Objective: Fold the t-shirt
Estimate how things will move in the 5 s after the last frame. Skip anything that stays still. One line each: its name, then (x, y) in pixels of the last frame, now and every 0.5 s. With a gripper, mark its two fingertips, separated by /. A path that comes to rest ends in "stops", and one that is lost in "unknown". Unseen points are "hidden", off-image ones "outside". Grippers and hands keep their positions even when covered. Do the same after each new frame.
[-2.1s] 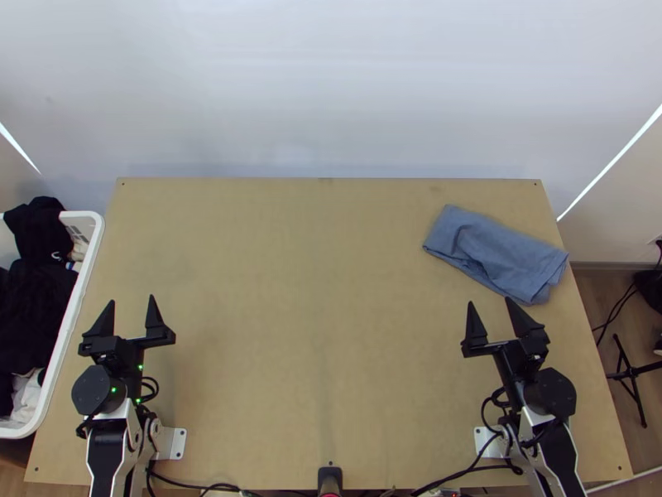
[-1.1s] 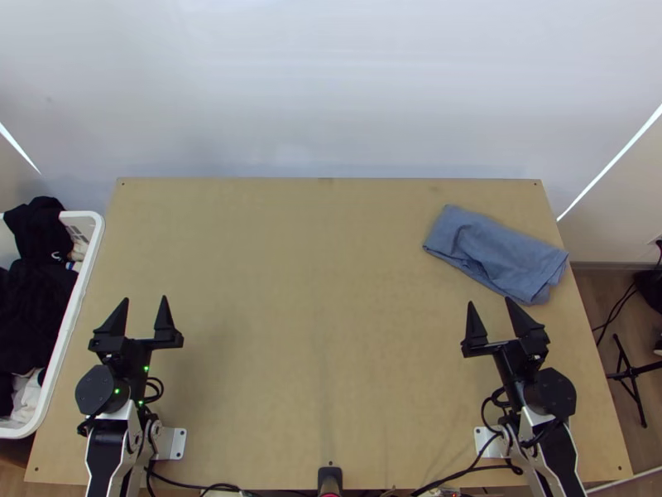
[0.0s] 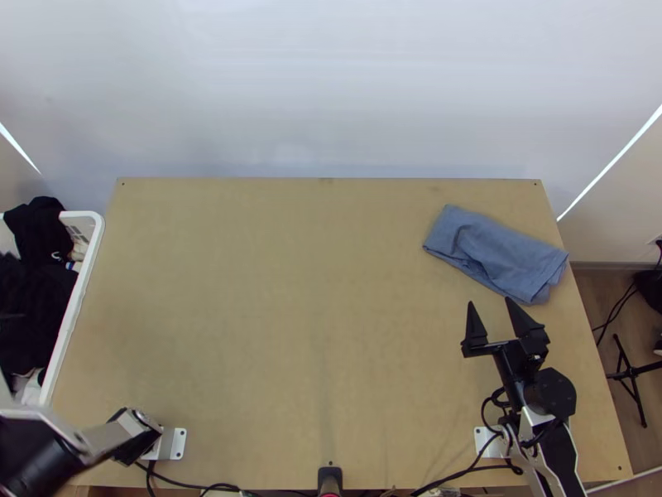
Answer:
black t-shirt: (27, 320) (27, 320) (27, 320) (27, 320) (27, 311) (26, 291) (28, 254) (84, 213) (167, 229) (246, 269) (281, 283)
robot's left gripper: outside outside/(23, 290) (6, 322)/(36, 302) (16, 325)/(29, 316) outside outside outside (48, 152)/(48, 152) (204, 197)/(204, 197) (315, 269)/(315, 269) (318, 243)/(354, 257)

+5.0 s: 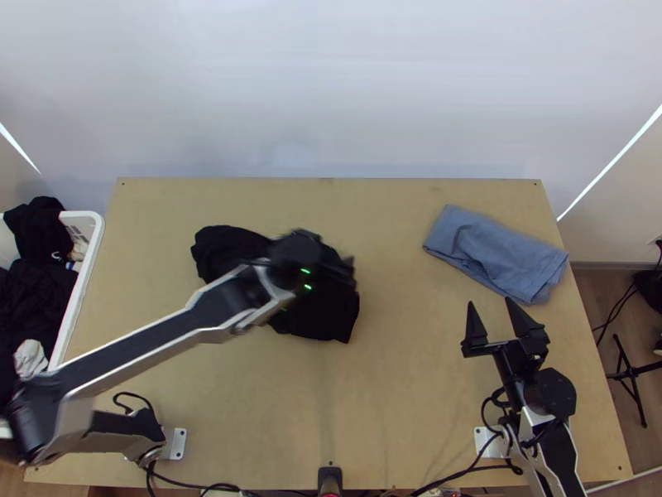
black t-shirt: (281, 283) (281, 283) (281, 283) (281, 283) (281, 283) (281, 283) (281, 283) (281, 283) (290, 274) (301, 264) (309, 256)
robot's left gripper: (318, 243)/(354, 257) (197, 227)/(236, 232) (144, 250)/(184, 247) (109, 286)/(149, 276) (105, 285)/(144, 273) (110, 279)/(147, 265) (91, 289)/(126, 270) (89, 292)/(124, 272) (87, 293)/(122, 273) (94, 293)/(129, 274) (98, 294)/(133, 276)
robot's right gripper: (466, 302)/(505, 297) (466, 302)/(505, 297) (466, 302)/(505, 297) (463, 303)/(499, 299) (429, 312)/(463, 296) (338, 336)/(360, 302) (288, 344)/(298, 318) (283, 329)/(292, 299) (297, 292)/(300, 287) (344, 242)/(344, 242) (367, 232)/(376, 226)

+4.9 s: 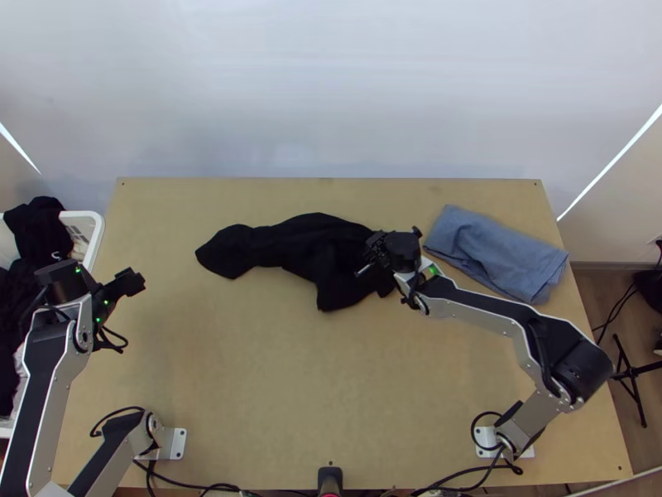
black t-shirt: (309, 256) (309, 256) (308, 257) (307, 258) (311, 249) (315, 240) (322, 234) (323, 234) (323, 234) (323, 235) (328, 229)
robot's left gripper: (97, 294)/(132, 275) (100, 294)/(135, 276) (100, 296)/(135, 278) (98, 297)/(134, 278) (98, 295)/(134, 276) (104, 294)/(139, 277) (164, 291)/(200, 286) (244, 308)/(261, 309) (267, 309)/(279, 309) (280, 311)/(293, 313) (276, 292)/(276, 292)
robot's right gripper: (366, 237)/(373, 231) (358, 214)/(370, 204) (341, 236)/(355, 220) (341, 241)/(345, 236) (350, 199)/(350, 199) (365, 148)/(365, 148) (375, 123)/(375, 123) (377, 123)/(377, 123) (375, 127)/(376, 127) (376, 129)/(376, 129) (392, 123)/(392, 123)

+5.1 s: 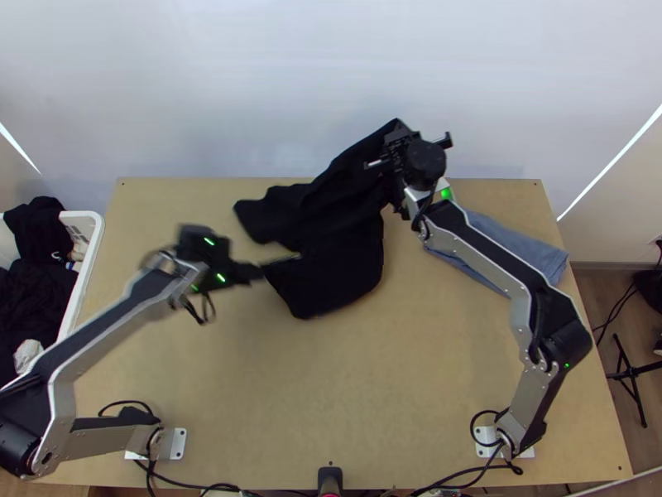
black t-shirt: (329, 228) (304, 198) (289, 168) (299, 138) (292, 169) (272, 285) (274, 343) (287, 318) (291, 237) (292, 126) (288, 269)
robot's left gripper: (260, 270)/(260, 270) (158, 195)/(158, 195) (92, 147)/(92, 147) (64, 91)/(64, 91) outside outside (80, 256)/(80, 256) (143, 196)/(143, 196) (144, 118)/(144, 118) (80, 77)/(80, 77) outside
robot's right gripper: (399, 119)/(399, 119) (449, 97)/(449, 97) (474, 85)/(474, 85) (524, 53)/(524, 53) (561, 77)/(561, 77) (530, 277)/(530, 277) (477, 332)/(477, 332) (418, 241)/(418, 241) (423, 126)/(423, 126) (488, 66)/(488, 66) (555, 185)/(555, 185)

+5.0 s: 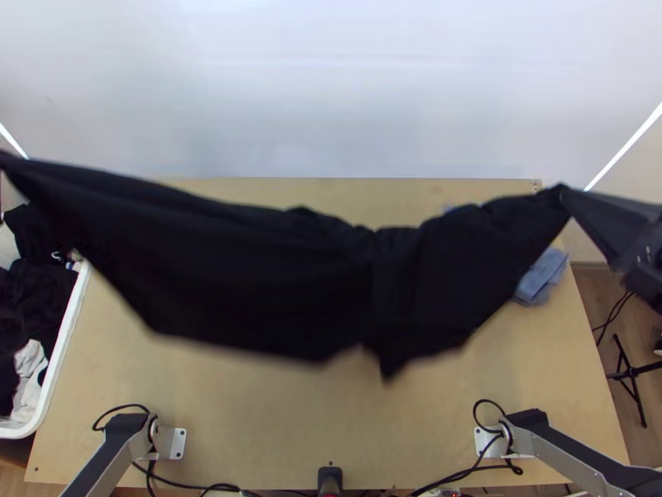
black t-shirt: (288, 269) (294, 330) (316, 344) (311, 316) (311, 296) (312, 290) stops
robot's left gripper: outside (100, 232)/(100, 232) (163, 251)/(163, 251) (181, 212)/(181, 212) (188, 210)/(188, 210) (191, 201)/(191, 201) (196, 216)/(196, 216) (185, 218)/(185, 218) (178, 203)/(197, 189) (169, 204)/(195, 188) (165, 218)/(191, 202)
robot's right gripper: (555, 185)/(555, 185) (482, 228)/(482, 228) (416, 233)/(416, 233) (402, 209)/(402, 209) (412, 198)/(412, 198) (414, 191)/(414, 191) (423, 195)/(423, 195) (422, 201)/(422, 201) (411, 170)/(435, 178) (421, 226)/(457, 235) (426, 306)/(458, 312)

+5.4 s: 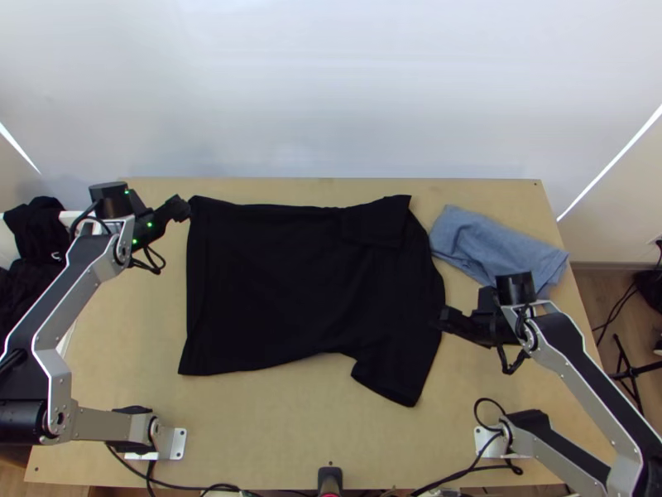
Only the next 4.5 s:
black t-shirt: (312, 288) (312, 288) (312, 288) (312, 288) (312, 288) (312, 287) (312, 287) (315, 279) (317, 270) (305, 238)
robot's left gripper: (163, 222)/(189, 205) (158, 222)/(186, 205) (155, 221)/(182, 204) (151, 237)/(182, 225) (154, 295)/(185, 296) (165, 344)/(190, 358) (174, 360)/(192, 384) (178, 359)/(191, 379) (188, 347)/(188, 347) (184, 243)/(184, 243)
robot's right gripper: (428, 323)/(453, 333) (437, 324)/(452, 331) (433, 326)/(442, 331) (434, 328)/(439, 330) (439, 327)/(439, 327) (440, 326)/(440, 326) (441, 327)/(441, 327) (442, 328)/(442, 328) (446, 313)/(446, 313) (454, 200)/(455, 200)

